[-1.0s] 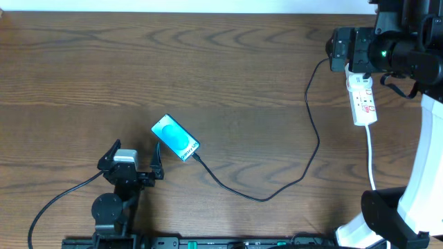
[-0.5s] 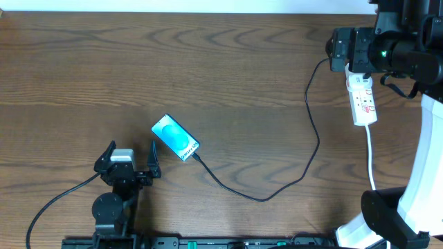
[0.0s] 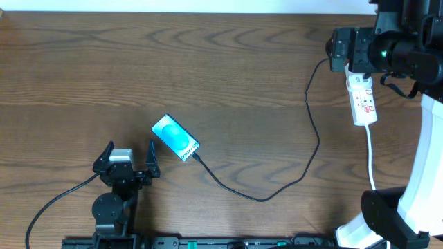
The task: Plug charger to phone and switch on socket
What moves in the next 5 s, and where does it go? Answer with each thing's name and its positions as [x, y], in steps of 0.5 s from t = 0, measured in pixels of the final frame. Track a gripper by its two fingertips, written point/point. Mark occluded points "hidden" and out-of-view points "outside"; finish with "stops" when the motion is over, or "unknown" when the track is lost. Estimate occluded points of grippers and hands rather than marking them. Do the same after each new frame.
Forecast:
robot's right gripper: [328, 47]/[376, 46] [328, 47]/[377, 46] [315, 16]/[364, 12] [313, 96]/[356, 90] [320, 137]/[358, 136] [322, 142]/[361, 140] [325, 141]/[365, 140] stops

